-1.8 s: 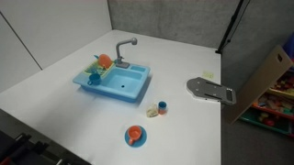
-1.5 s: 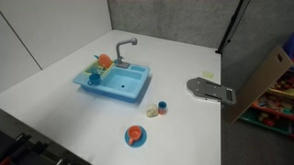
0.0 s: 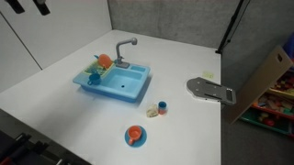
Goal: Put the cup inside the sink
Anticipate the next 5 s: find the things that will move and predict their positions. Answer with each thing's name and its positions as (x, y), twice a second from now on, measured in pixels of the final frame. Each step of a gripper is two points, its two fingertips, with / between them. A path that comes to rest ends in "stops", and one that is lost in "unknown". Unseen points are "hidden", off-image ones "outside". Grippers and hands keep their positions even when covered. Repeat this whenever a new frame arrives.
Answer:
gripper: (45, 15)/(22, 14) (58, 33)/(37, 31) (72, 47)/(54, 43) (81, 61)/(64, 57) (86, 71)/(71, 66) (90, 75)/(77, 69) (91, 76)/(78, 70) (93, 76)/(81, 70) (97, 75)/(85, 69) (101, 77)/(89, 71) (100, 78)/(89, 73)

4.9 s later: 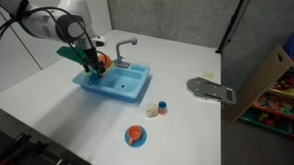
blue toy cup: (95, 79) (95, 79) (95, 79) (95, 79) (97, 78) (107, 74) (115, 73) (118, 77) (119, 81) (120, 84) (120, 84)
gripper: (101, 78)/(89, 73) (100, 77)/(88, 72) (102, 78)/(90, 73) (100, 82)/(90, 77) (101, 81)/(94, 78) (111, 77)/(105, 73) (119, 76)/(113, 73) (122, 79)/(116, 76) (123, 84)/(116, 81) (123, 87)/(117, 83) (124, 81)/(113, 76)

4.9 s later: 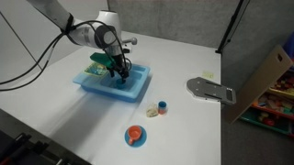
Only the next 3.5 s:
gripper: (124, 83)/(114, 78) (121, 74)/(110, 69) (113, 66)/(101, 62) (103, 54)/(90, 51) (93, 37)/(78, 34) (82, 18)/(61, 16) outside outside

